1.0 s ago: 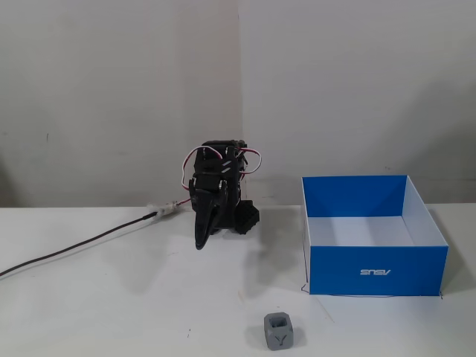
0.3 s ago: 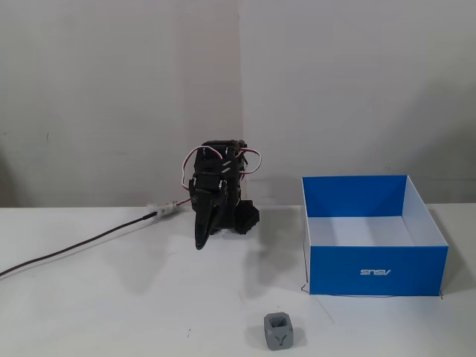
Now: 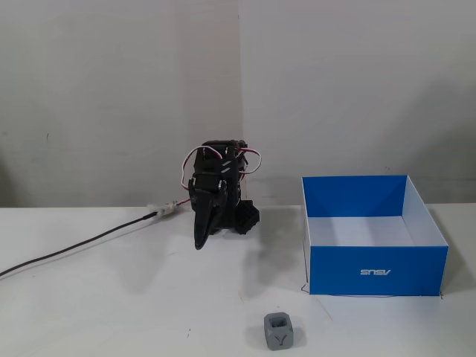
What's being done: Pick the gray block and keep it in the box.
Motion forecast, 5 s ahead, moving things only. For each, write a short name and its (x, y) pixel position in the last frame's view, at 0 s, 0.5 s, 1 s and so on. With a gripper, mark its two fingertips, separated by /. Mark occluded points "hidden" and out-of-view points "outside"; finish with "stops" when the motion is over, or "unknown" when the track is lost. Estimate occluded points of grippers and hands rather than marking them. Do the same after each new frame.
gray block: (279, 331) (279, 331) (279, 331) (279, 331) (279, 331) (279, 331) (283, 325) (269, 293) (322, 199) (357, 176) (328, 217)
gripper: (206, 272)/(206, 272) (209, 272)/(209, 272) (224, 254)/(224, 254) (236, 265)/(236, 265) (261, 281)/(273, 301) (270, 302)/(284, 332) (261, 309)/(265, 323) (250, 289)/(252, 303) (296, 208)/(306, 210) (329, 182)/(344, 181) (307, 219)/(308, 219)

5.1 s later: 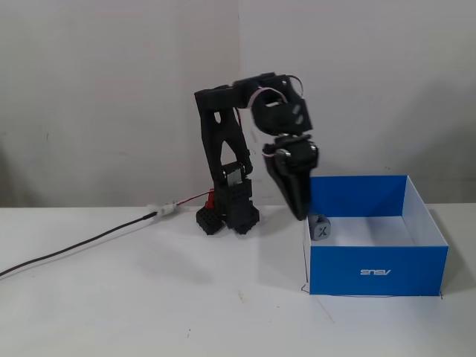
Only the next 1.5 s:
gripper: (291, 222)/(291, 222) (220, 247)/(220, 247) (225, 265)/(225, 265) (226, 271)/(226, 271)

